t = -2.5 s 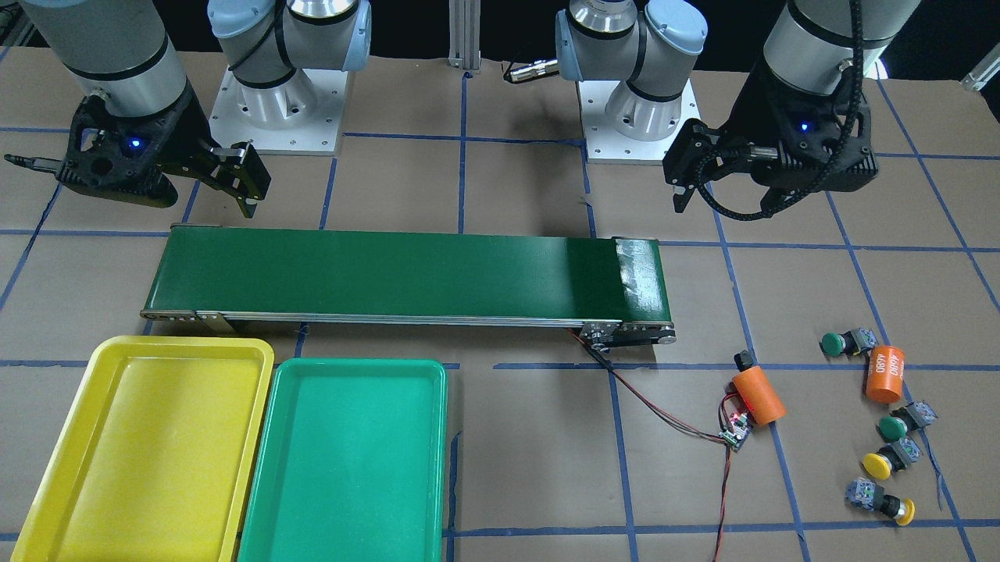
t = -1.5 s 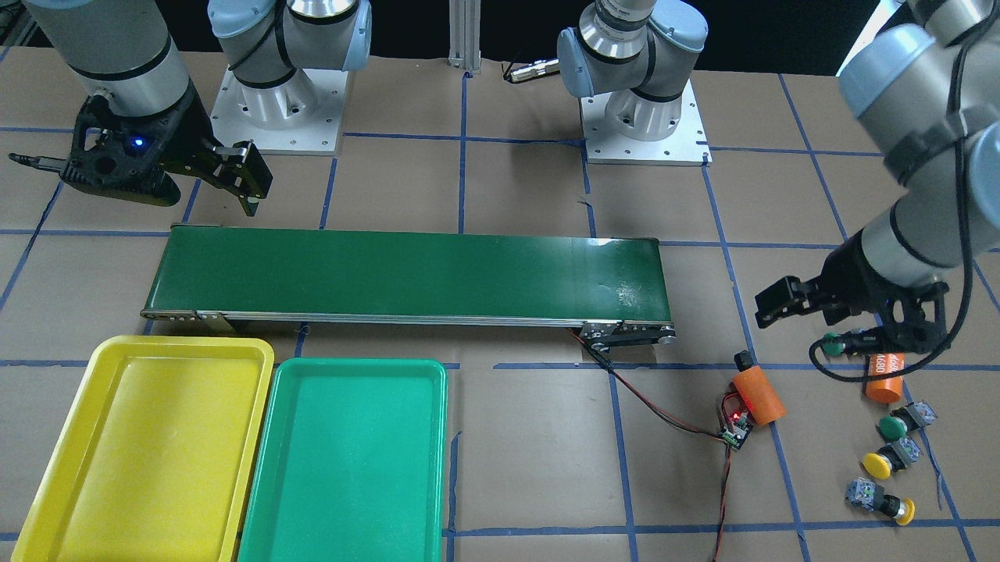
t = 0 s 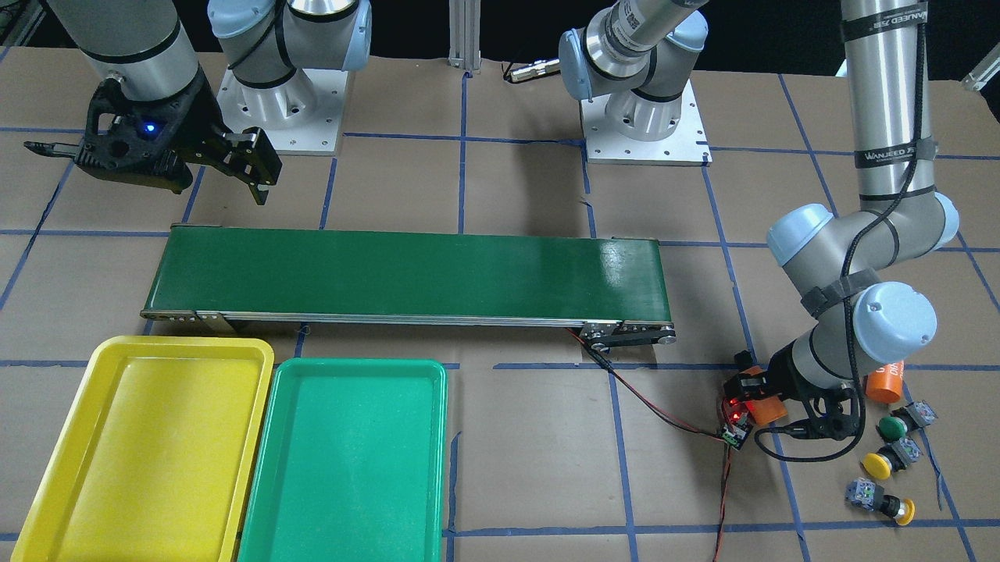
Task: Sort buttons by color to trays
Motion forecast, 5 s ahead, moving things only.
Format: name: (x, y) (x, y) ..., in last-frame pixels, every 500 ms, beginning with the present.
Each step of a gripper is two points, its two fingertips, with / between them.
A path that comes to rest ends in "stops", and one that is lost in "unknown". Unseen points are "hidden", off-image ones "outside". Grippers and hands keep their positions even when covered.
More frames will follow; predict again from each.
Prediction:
plain orange cylinder: (759, 393) (738, 353) (717, 313) (681, 287) (632, 274) (606, 268) (596, 268) (586, 267) (575, 267) (564, 267) (553, 266)
robot's left gripper: (771, 396)/(728, 399) (760, 370)/(733, 375) (742, 311)/(719, 326) (667, 270)/(649, 291) (626, 257)/(611, 280) (655, 258)/(624, 298) (785, 295)/(747, 328) (909, 350)/(863, 365) (938, 395)/(885, 387) (908, 387)/(860, 374) (899, 381)/(869, 373)
robot's right gripper: (260, 198)/(185, 188) (260, 198)/(185, 188) (260, 199)/(185, 188) (260, 199)/(185, 189) (260, 199)/(184, 188) (261, 199)/(186, 188) (262, 197)/(185, 189) (279, 195)/(203, 192) stops

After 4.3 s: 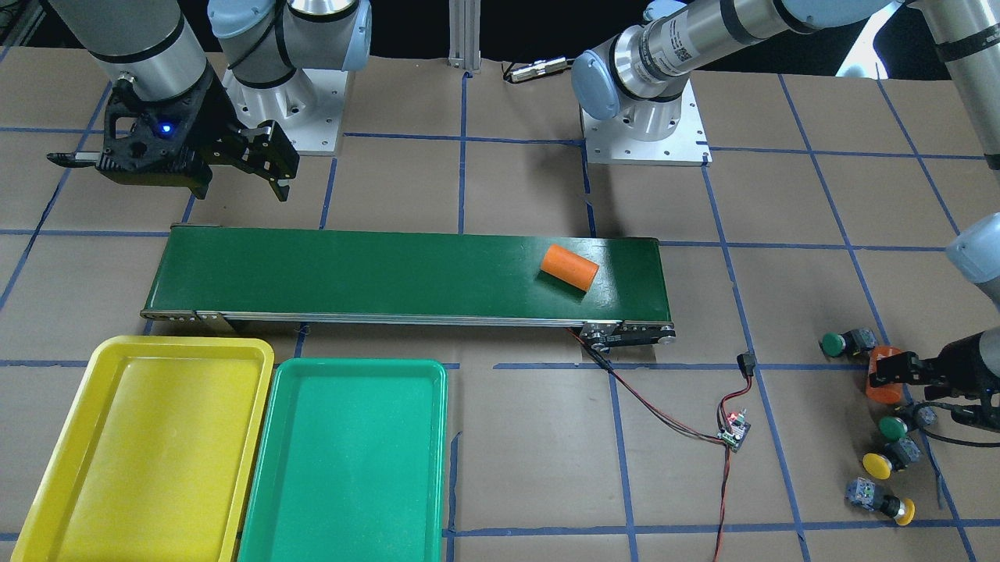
plain orange cylinder: (569, 267) (558, 266) (547, 266) (536, 265) (524, 265) (512, 265) (501, 265) (491, 265) (481, 265) (471, 265) (460, 264)
orange cylinder with white print: (884, 373) (884, 364) (884, 354) (821, 330) (701, 293) (630, 278) (602, 274) (583, 265) (564, 256) (558, 268) (551, 279)
robot's left gripper: (921, 395)/(871, 382) (904, 381)/(858, 369) (902, 372)/(874, 365) (838, 344)/(809, 330) (701, 303)/(676, 279) (644, 281)/(627, 255) (619, 298)/(599, 264) (680, 303)/(644, 260) (822, 335)/(766, 299) (904, 368)/(850, 329) (898, 364)/(852, 325)

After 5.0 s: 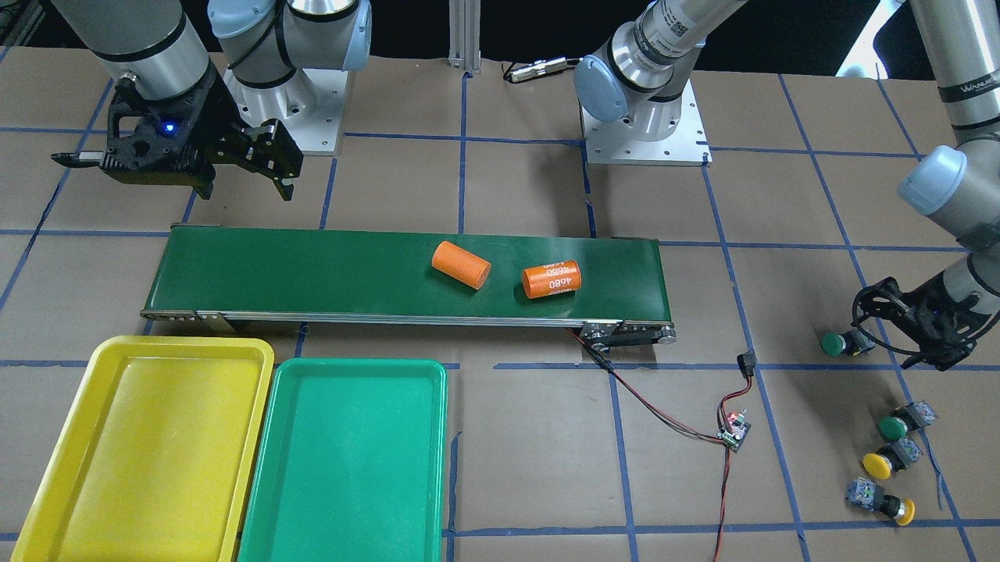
plain orange cylinder: (461, 264) (450, 264) (440, 264) (428, 263) (417, 263) (407, 262) (396, 262) (385, 262) (373, 261) (362, 261) (349, 261)
orange cylinder with white print: (552, 279) (540, 275) (528, 271) (516, 269) (505, 270) (494, 270) (483, 269) (472, 269) (461, 269) (449, 269) (438, 269)
green push button: (847, 343) (842, 337) (837, 330) (786, 314) (693, 291) (634, 283) (612, 284) (600, 283) (589, 283) (578, 283) (566, 283)
robot's left gripper: (899, 364)/(853, 326) (880, 363)/(842, 331) (865, 348)/(843, 331) (795, 321)/(772, 304) (701, 292)/(680, 275) (643, 284)/(624, 266) (705, 310)/(658, 272) (883, 392)/(824, 350) (959, 433)/(903, 390) (941, 431)/(892, 391) (916, 422)/(893, 403)

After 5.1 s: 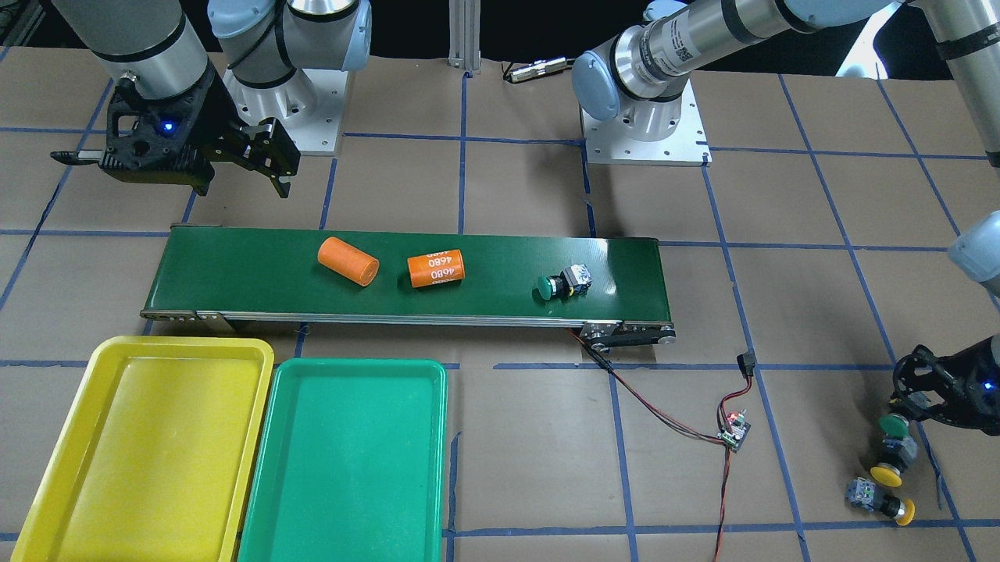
plain orange cylinder: (347, 261) (336, 261) (325, 260) (314, 260) (303, 259) (290, 259) (278, 258) (266, 258) (255, 258) (243, 257) (231, 257)
orange cylinder with white print: (436, 269) (425, 269) (413, 268) (402, 267) (390, 267) (378, 267) (366, 267) (355, 267) (343, 268) (331, 269) (319, 269)
green push button: (564, 283) (553, 283) (542, 283) (531, 283) (520, 282) (509, 281) (498, 281) (486, 281) (474, 281) (462, 281) (451, 280)
green push button: (906, 415) (818, 356) (740, 324) (662, 295) (611, 280) (596, 284) (584, 283) (572, 283) (561, 283) (549, 283) (538, 283)
yellow push button: (892, 461) (882, 431) (881, 428) stops
robot's left gripper: (914, 417)/(893, 398) (832, 362)/(812, 342) (725, 310)/(708, 290) (654, 285)/(638, 266) (625, 282)/(602, 258) (699, 312)/(653, 269) (863, 384)/(809, 335) (925, 435)/(867, 396) (927, 448)/(867, 422) (908, 438)/(852, 416) (900, 432)/(847, 412)
robot's right gripper: (283, 192)/(210, 189) (284, 192)/(211, 189) (285, 192)/(211, 190) (285, 193)/(211, 191) (285, 194)/(212, 192) (286, 194)/(214, 192) (289, 194)/(218, 192) (290, 196)/(219, 193) (289, 196)/(218, 194) (288, 206)/(216, 204) (287, 211)/(214, 209)

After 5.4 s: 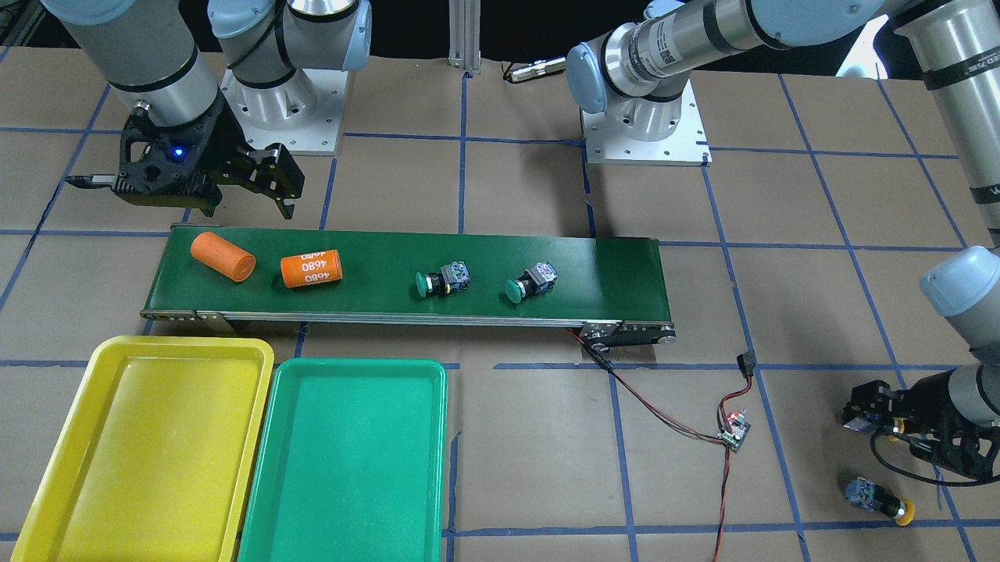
plain orange cylinder: (222, 256) (211, 256) (200, 255) (189, 254) (179, 254) (170, 253) (152, 253) (133, 252) (113, 251) stops
orange cylinder with white print: (311, 269) (300, 268) (289, 267) (278, 267) (268, 267) (257, 267) (246, 267) (236, 266) (225, 266) (212, 265) (199, 265)
green push button: (442, 279) (431, 279) (421, 279) (410, 279) (400, 279) (390, 278) (379, 278) (368, 278) (358, 278) (347, 278) (336, 278)
green push button: (530, 283) (519, 282) (509, 282) (499, 281) (489, 281) (479, 281) (469, 281) (458, 281) (448, 281) (438, 280) (427, 280)
yellow push button: (875, 421) (797, 373) (718, 325) (640, 276) (616, 276) (594, 278) (581, 278) (571, 278) (561, 278) (550, 278) (540, 278)
yellow push button: (880, 501) (880, 501) (880, 501) (880, 501) (880, 501) (880, 501) (880, 501) (880, 501) (880, 501) (867, 483) (849, 458)
robot's left gripper: (895, 428)/(847, 410) (859, 382)/(813, 368) (728, 311)/(681, 305) (653, 276)/(609, 274) (637, 274)/(584, 272) (739, 329)/(680, 327) (888, 459)/(821, 450) (932, 518)/(866, 500) (913, 519)/(851, 498) (897, 513)/(840, 493) (867, 477)/(822, 461)
robot's right gripper: (287, 213)/(215, 210) (280, 222)/(210, 218) (282, 206)/(213, 202) (284, 198)/(216, 194) (278, 193)/(209, 187) (266, 201)/(209, 175) (273, 221)/(238, 178) (305, 241)/(275, 197) (313, 286)/(286, 240) (325, 299)/(300, 255) (337, 302)/(311, 259)

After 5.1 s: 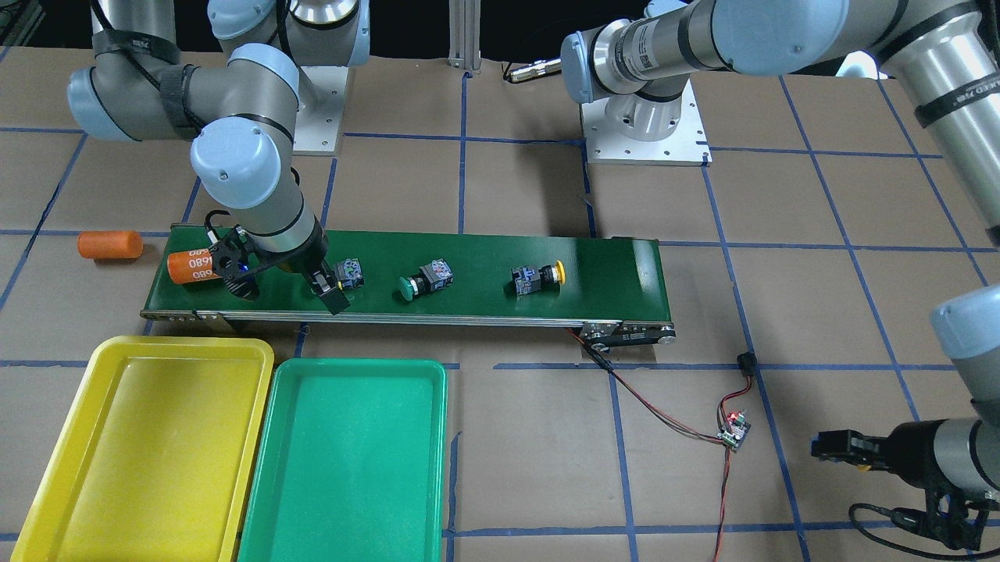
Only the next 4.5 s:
orange cylinder with white print: (197, 265) (187, 264) (176, 263) (165, 263) (154, 262) (139, 271) (121, 286) (103, 301) (95, 308) (95, 308)
green push button: (334, 278) (329, 280) (327, 319) (328, 381) (329, 442) (330, 467) stops
green push button: (425, 279) (415, 279) (404, 279) (393, 279) (382, 278) (371, 278) (360, 277) (349, 277) (343, 316) (342, 386)
yellow push button: (537, 278) (527, 277) (517, 276) (507, 276) (496, 276) (486, 276) (475, 276) (464, 276) (453, 276) (442, 275)
yellow push button: (845, 453) (731, 349) (670, 306) (641, 299) (613, 292) (595, 289) (583, 289) (572, 289) (561, 289) (549, 289)
robot's left gripper: (857, 463)/(811, 450) (746, 367)/(697, 364) (660, 285)/(612, 285) (635, 278)/(591, 279) (639, 278)/(586, 280) (672, 257)/(608, 258) (712, 210)/(638, 207) (726, 207)/(649, 203) stops
robot's right gripper: (339, 303)/(313, 260) (337, 294)/(323, 273) (322, 308)/(309, 290) (319, 403)/(305, 383) (334, 403)/(302, 358) (349, 299)/(318, 257) (357, 285)/(331, 242) (359, 290)/(335, 251) (348, 297)/(336, 278) (337, 366)/(321, 344)

